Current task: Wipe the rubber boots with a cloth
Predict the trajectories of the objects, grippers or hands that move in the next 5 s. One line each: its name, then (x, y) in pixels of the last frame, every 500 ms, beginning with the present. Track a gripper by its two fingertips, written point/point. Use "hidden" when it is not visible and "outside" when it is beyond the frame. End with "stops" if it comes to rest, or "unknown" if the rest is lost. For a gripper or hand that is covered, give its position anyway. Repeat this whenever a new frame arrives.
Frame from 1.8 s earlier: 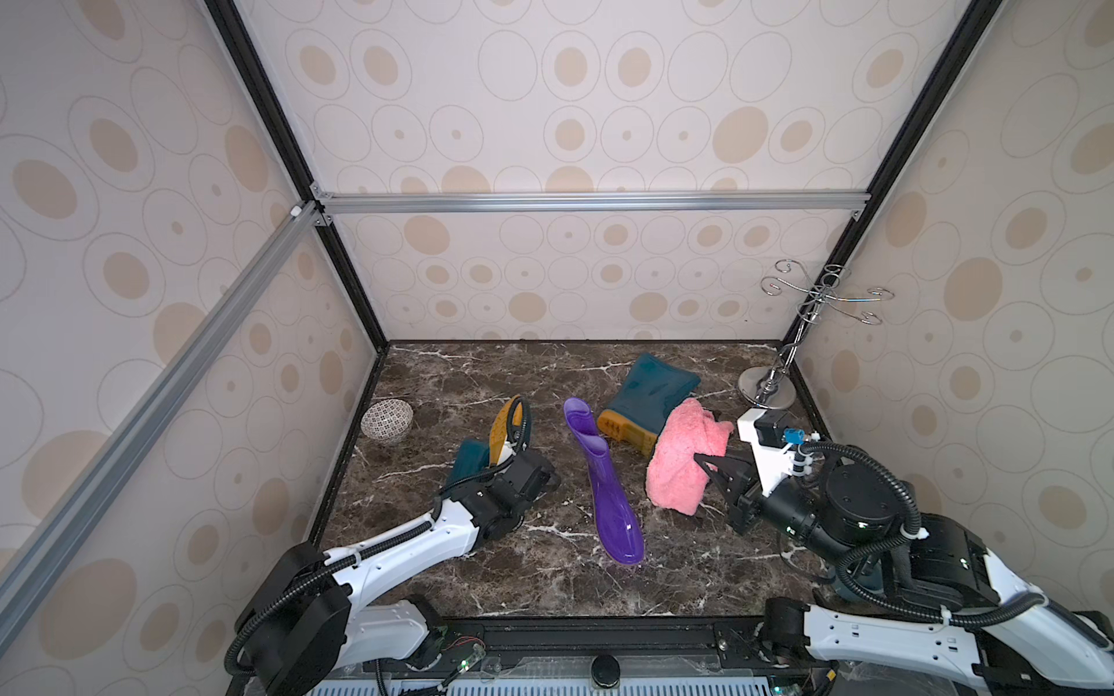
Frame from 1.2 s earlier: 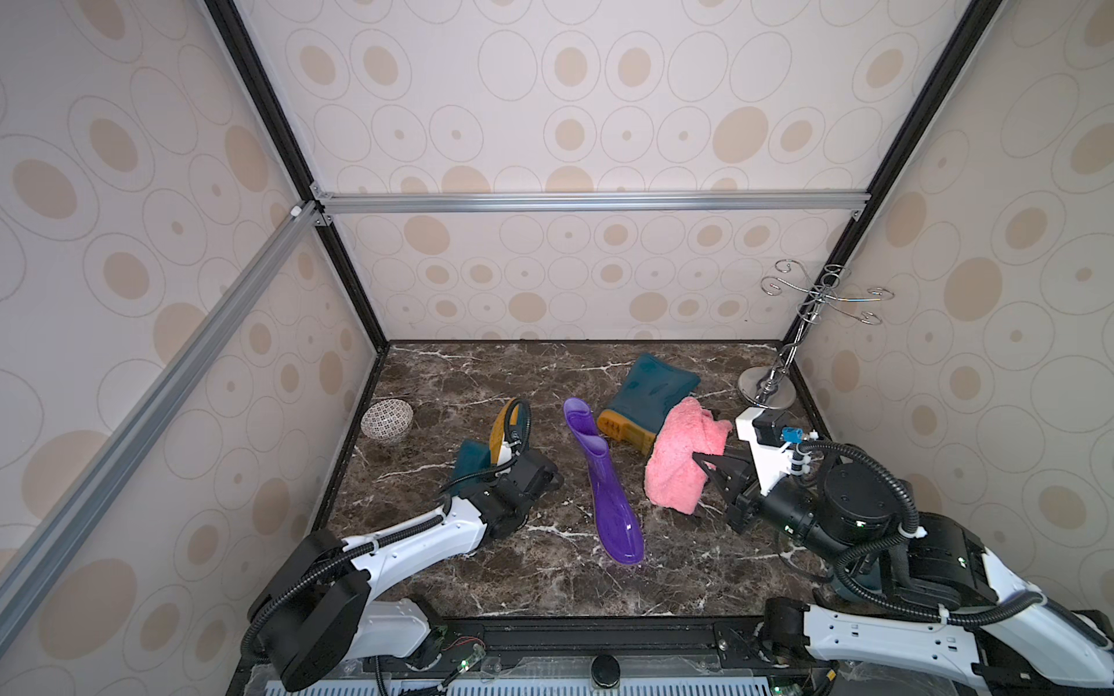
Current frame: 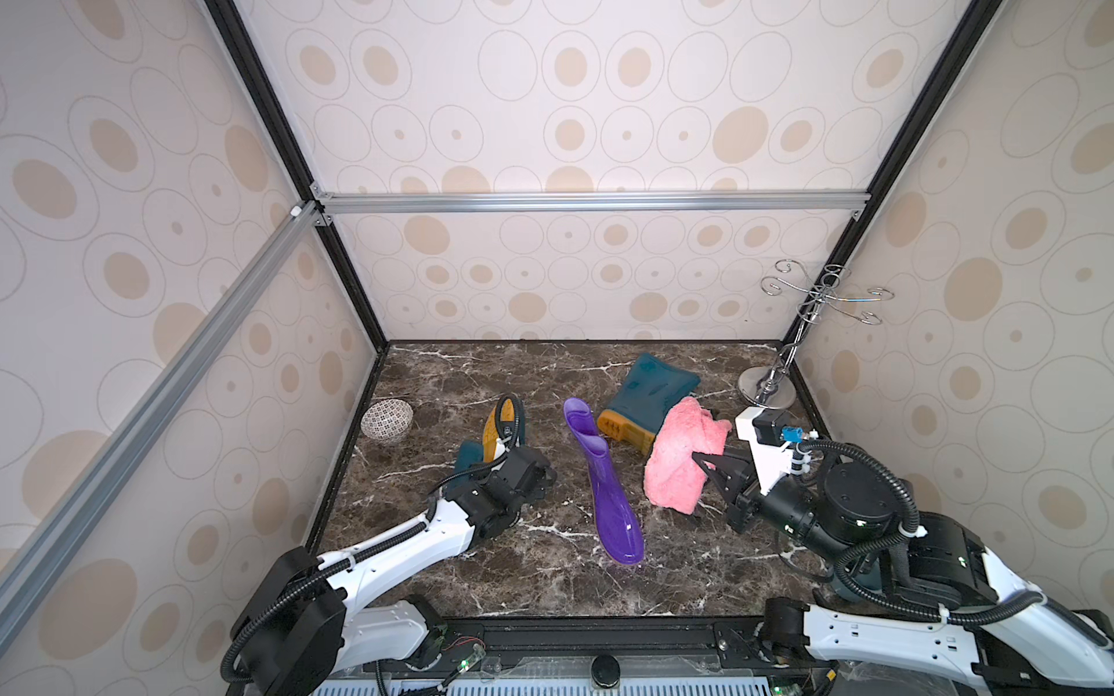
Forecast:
teal rubber boot with yellow sole: (494, 459) (512, 467) (520, 472) (522, 476) (524, 480) (524, 483) (524, 485) (524, 485) (524, 485) (524, 484) (513, 485)
pink cloth: (682, 456) (682, 456) (643, 453) (577, 447) (512, 442) (504, 451) (496, 461) (500, 458) (504, 452) (503, 451) (492, 458)
robot's left gripper: (487, 469)/(532, 466) (480, 470)/(526, 465) (471, 446)/(519, 437) (452, 506)/(495, 489) (447, 534)/(480, 510) (426, 531)/(455, 501) (445, 518)/(468, 496) (455, 520)/(474, 498) (453, 523)/(468, 504) (459, 515)/(465, 507) (448, 504)/(449, 504)
robot's right gripper: (695, 450)/(696, 450) (695, 451)/(696, 450) (694, 449)/(694, 448) (651, 436)/(651, 436) (519, 430)/(520, 430) (487, 450)/(487, 450) (501, 449)/(501, 449) (507, 453)/(508, 453) (511, 435)/(511, 434) (510, 439)/(510, 439) (500, 445)/(501, 445)

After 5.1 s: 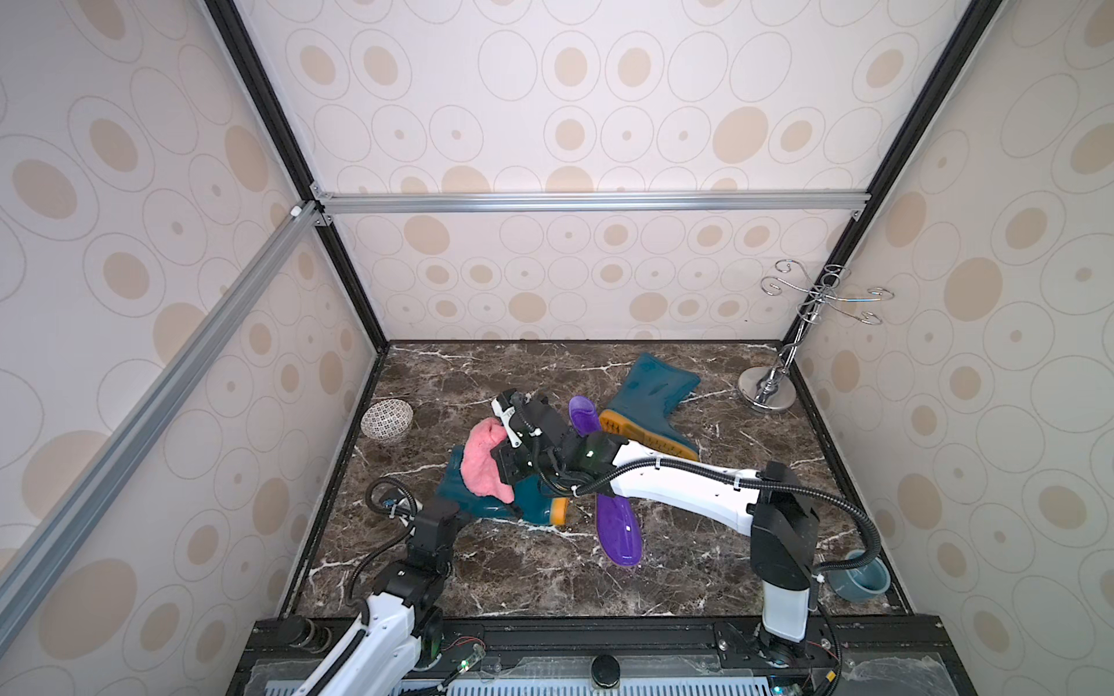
pink cloth: (489, 459) (463, 498) (520, 482) (508, 499) (465, 497) (520, 486) (532, 497) (525, 468) (519, 442) stops
robot's right gripper: (494, 454)/(494, 454) (473, 496)/(474, 496) (550, 468)/(550, 468) (523, 502)/(523, 502) (461, 492)/(461, 491) (529, 481)/(529, 481) (545, 509)/(545, 509) (522, 443)/(522, 443) (530, 408)/(531, 408) (529, 432)/(530, 432) (527, 437)/(527, 437)

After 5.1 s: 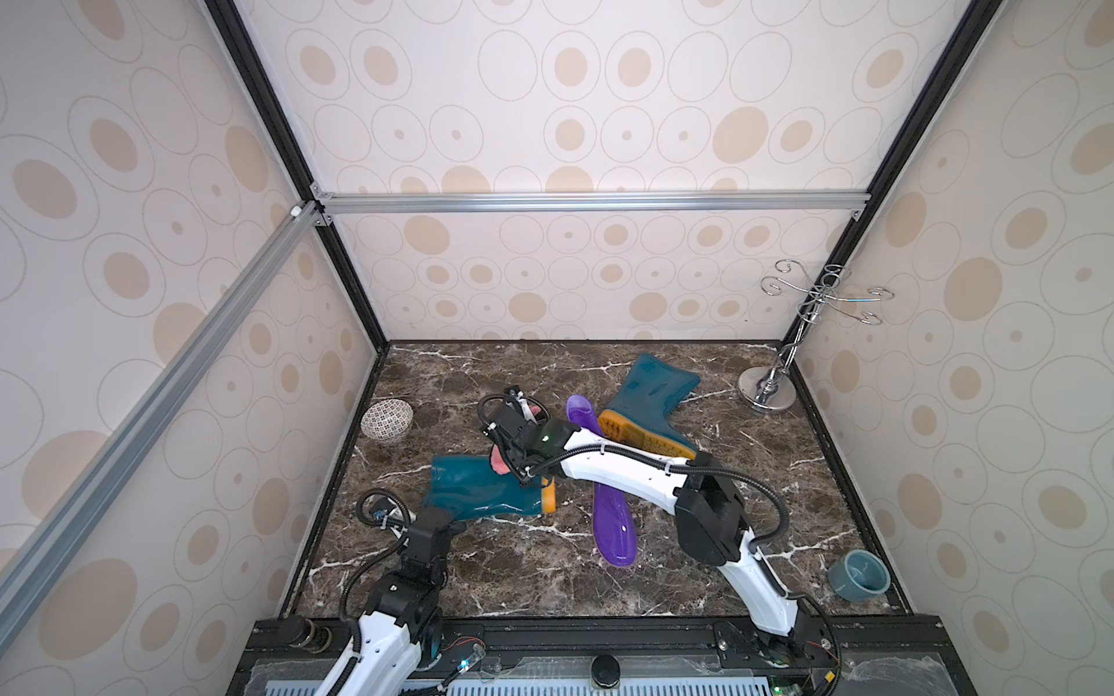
teal rubber boot with yellow sole: (500, 477) (500, 477) (500, 477) (500, 477) (500, 477) (500, 477) (496, 458) (483, 426) (459, 391) (456, 393) (456, 400)
pink cloth: (515, 440) (512, 425) (480, 442) (470, 449) (505, 449) (491, 395) (551, 368) (673, 348) (683, 356) (676, 359) (674, 360)
robot's left gripper: (429, 512)/(429, 512) (429, 513)/(430, 512) (429, 513)/(430, 512) (429, 512)/(430, 511) (429, 512)/(430, 511) (429, 510)/(429, 509) (426, 477)/(427, 477) (426, 398)/(427, 397) (440, 358)/(441, 358) (446, 368)/(447, 368) (442, 386)/(443, 385)
robot's right gripper: (528, 434)/(528, 434) (523, 413)/(523, 413) (473, 458)/(474, 457) (477, 456)/(478, 456) (513, 433)/(513, 433) (502, 390)/(502, 390) (578, 352)/(579, 352) (690, 346)/(690, 346) (704, 345)/(705, 344) (697, 351)/(698, 350) (694, 351)/(695, 351)

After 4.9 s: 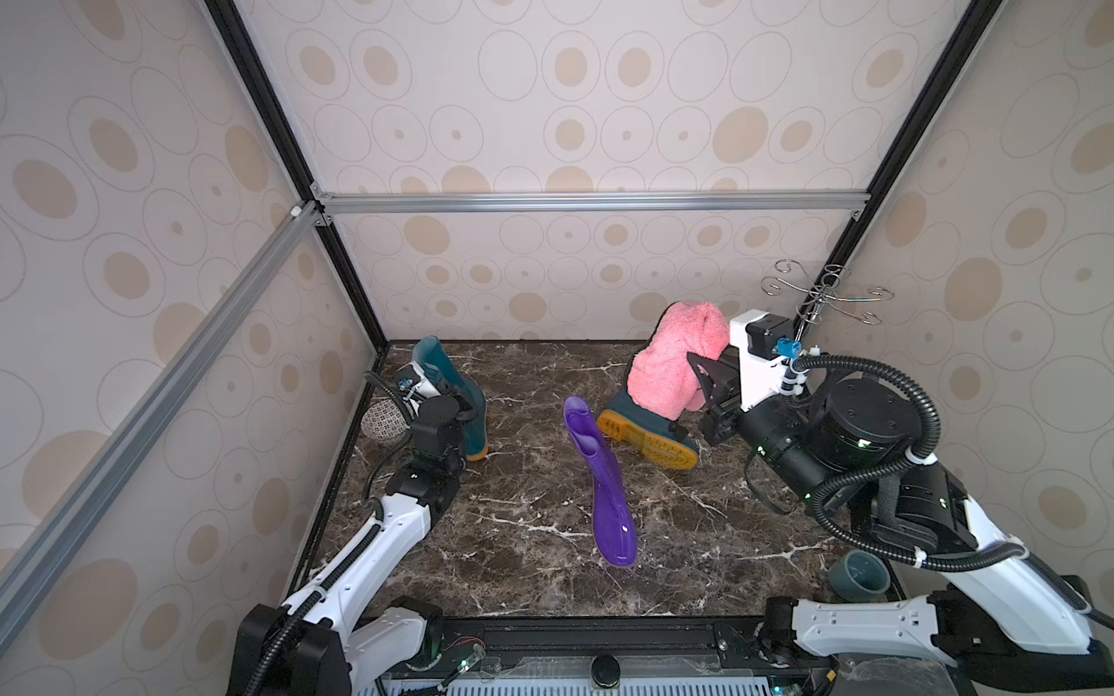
purple rubber boot: (606, 485) (606, 485) (606, 485) (606, 485) (606, 485) (603, 477) (553, 416) (542, 398) (535, 403) (526, 399) (524, 395)
pink cloth: (674, 360) (674, 360) (686, 368) (706, 380) (721, 388) (723, 391) (715, 391) (707, 391) stops
robot's left gripper: (442, 383)/(442, 383) (444, 392)/(450, 389) (426, 380)/(463, 359) (499, 379)/(544, 367) (573, 441)/(619, 439) (589, 431)/(590, 431) (545, 358)/(546, 358) (525, 351)/(526, 352) (526, 363)/(527, 363) (510, 355)/(537, 356) (509, 329)/(551, 330)
robot's right gripper: (693, 352)/(694, 351) (692, 352)/(693, 351) (692, 353)/(692, 353) (723, 367)/(724, 367) (745, 378)/(746, 378) (744, 380)/(745, 380) (738, 381)/(739, 381) (725, 380)/(725, 379) stops

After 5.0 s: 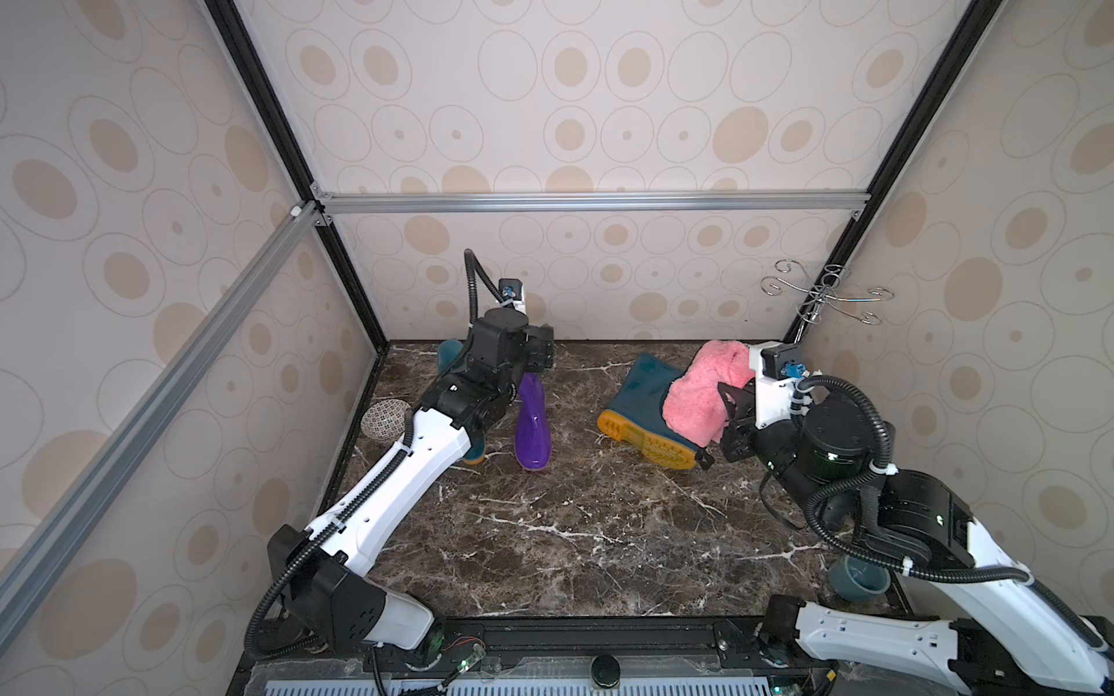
teal rubber boot with yellow sole: (649, 411) (649, 411) (649, 411) (649, 411) (649, 411) (649, 412) (688, 416) (686, 416) (686, 417) (665, 451) (648, 479)
pink cloth: (705, 393) (755, 405) (775, 416) (790, 417) (793, 419) (787, 421) (785, 423) (782, 425) (780, 425) (737, 440) (663, 472)
robot's left gripper: (509, 329)/(551, 330) (580, 401)/(622, 403) (652, 431)/(696, 436) (657, 440)/(699, 435) (647, 449)/(689, 442) (657, 449)/(679, 446) (628, 448)/(655, 447) (629, 443)/(663, 442) (646, 453)/(658, 454) (611, 468)/(616, 469) (577, 502)/(582, 503)
robot's right gripper: (725, 382)/(726, 382) (776, 395)/(777, 394) (799, 403)/(800, 403) (817, 408)/(818, 408) (816, 410)/(817, 410) (807, 411)/(808, 411) (806, 412)/(807, 412) (801, 415)/(802, 414) (802, 414)/(803, 414) (773, 425)/(774, 425) (666, 461)/(667, 461)

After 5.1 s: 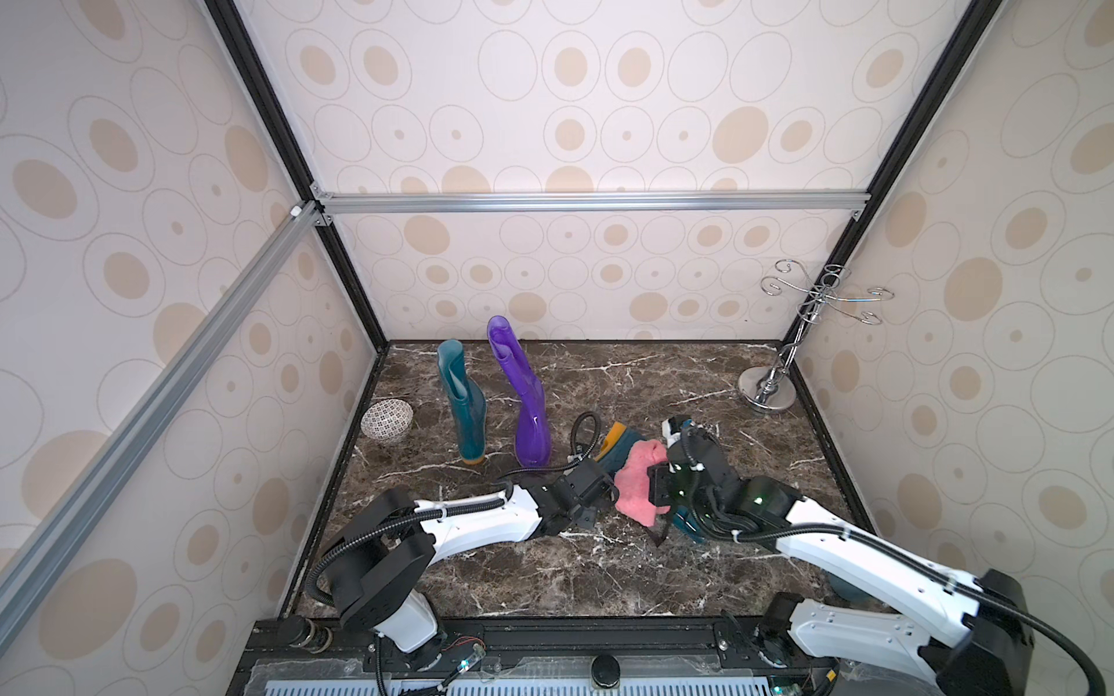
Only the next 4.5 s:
pink cloth: (642, 482) (637, 472) (691, 510) (669, 504) (642, 498) (621, 490) (630, 471) (640, 458) (653, 467) (667, 476)
robot's right gripper: (651, 467)/(652, 467) (639, 448)/(640, 448) (716, 486)/(716, 486) (635, 465)/(635, 465) (601, 463)/(601, 463) (600, 490)/(600, 490) (622, 439)/(622, 439) (644, 448)/(645, 448) (713, 485)/(714, 486) (684, 487)/(685, 487)

